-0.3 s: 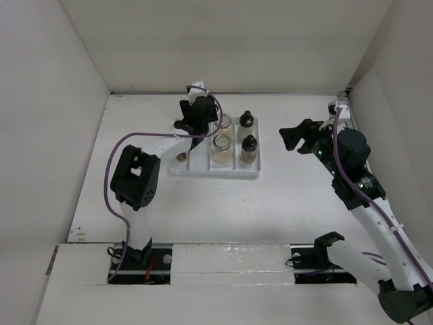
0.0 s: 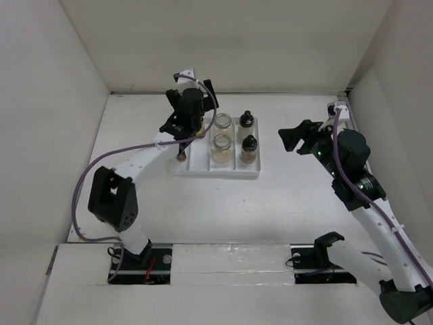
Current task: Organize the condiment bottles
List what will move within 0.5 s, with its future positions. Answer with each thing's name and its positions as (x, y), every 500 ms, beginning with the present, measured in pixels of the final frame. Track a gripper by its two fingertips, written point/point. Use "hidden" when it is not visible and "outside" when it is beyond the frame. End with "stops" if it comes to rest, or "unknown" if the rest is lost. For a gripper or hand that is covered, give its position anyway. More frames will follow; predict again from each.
robot's left gripper: (185, 99)/(211, 92) (171, 116)/(195, 109)
robot's right gripper: (279, 129)/(295, 128) (287, 133)/(288, 133)

